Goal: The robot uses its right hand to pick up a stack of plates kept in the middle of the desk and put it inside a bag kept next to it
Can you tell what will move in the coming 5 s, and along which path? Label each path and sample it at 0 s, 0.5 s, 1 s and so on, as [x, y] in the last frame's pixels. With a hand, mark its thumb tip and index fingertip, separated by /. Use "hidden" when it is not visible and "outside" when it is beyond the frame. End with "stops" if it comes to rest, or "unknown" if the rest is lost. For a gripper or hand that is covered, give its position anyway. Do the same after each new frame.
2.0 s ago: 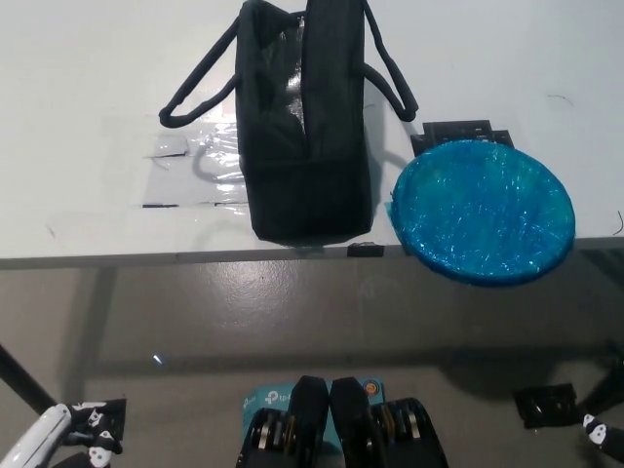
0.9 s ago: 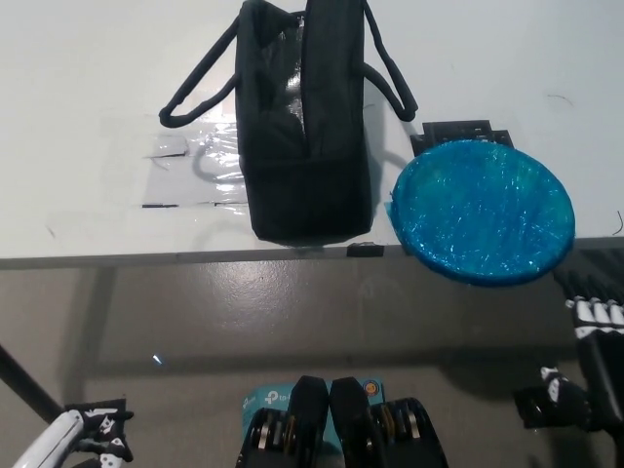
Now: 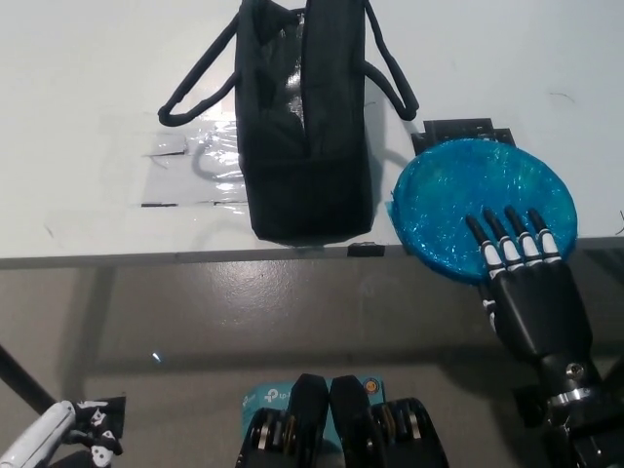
blue wrapped stack of plates: [483, 212] [483, 212] [483, 208] [484, 204] [484, 202] [477, 193] [475, 188] [477, 183] [502, 162] [559, 139] [600, 132]
left robot hand: [107, 432]/[122, 451] [111, 437]/[124, 456] [113, 439]/[129, 412] [120, 434]/[135, 408] [121, 433]/[136, 407] [125, 434]/[142, 414] [130, 430]/[148, 415] [134, 431]/[152, 418] [135, 433]/[154, 421] stops
right robot hand: [484, 281]/[469, 217] [487, 303]/[477, 228] [517, 278]/[507, 214] [514, 292]/[508, 231] [514, 290]/[507, 233] [503, 251]/[488, 197] [482, 255]/[462, 198] [480, 253]/[470, 194] [497, 223]/[506, 171] [545, 176]/[576, 140] [584, 152]/[620, 122]

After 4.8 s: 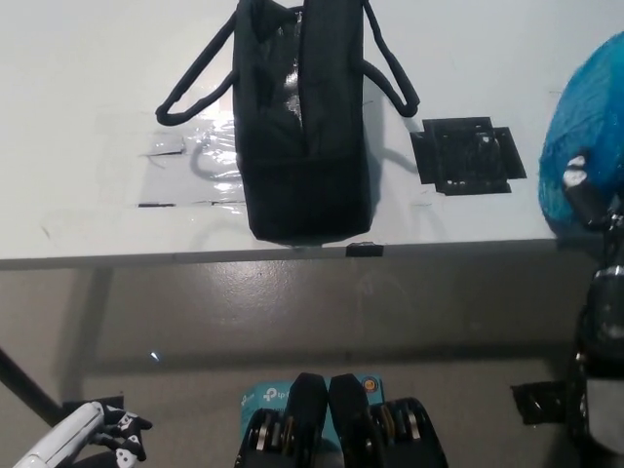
blue wrapped stack of plates: [600, 132] hidden hidden hidden [328, 2] [326, 27] [326, 63] [340, 48] [318, 59] [308, 72] [304, 80]
left robot hand: [135, 436]/[152, 425] [132, 435]/[149, 423] [129, 435]/[147, 421] [129, 434]/[147, 420] [134, 432]/[151, 417] [137, 426]/[153, 412] [139, 425]/[156, 410] [144, 428]/[161, 413] [145, 428]/[162, 413] [146, 432]/[163, 418] [147, 436]/[164, 423]
right robot hand: [584, 152]/[620, 122] outside outside outside [332, 1]/[381, 0] [323, 37]/[377, 22] [318, 93]/[368, 62] [325, 57]/[366, 14] [316, 87]/[344, 16] [343, 67]/[391, 10] [418, 46]/[480, 6]

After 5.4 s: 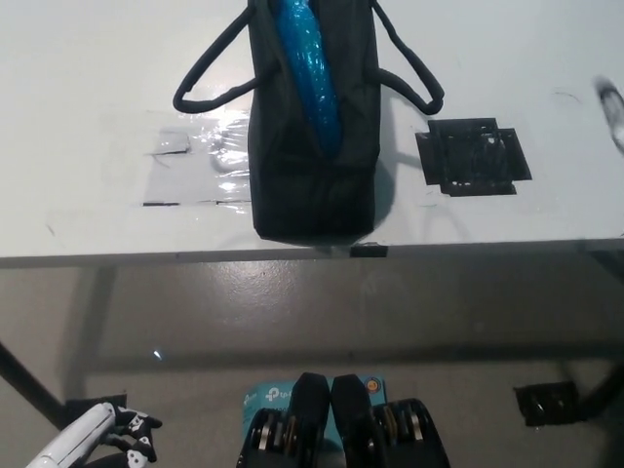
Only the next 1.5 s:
left robot hand: [145, 438]/[163, 424] [146, 438]/[163, 422] [144, 436]/[162, 423] [136, 436]/[150, 414]
right robot hand: [600, 80]/[622, 29] [606, 387]/[622, 336] [581, 413]/[622, 356] [601, 382]/[622, 331]

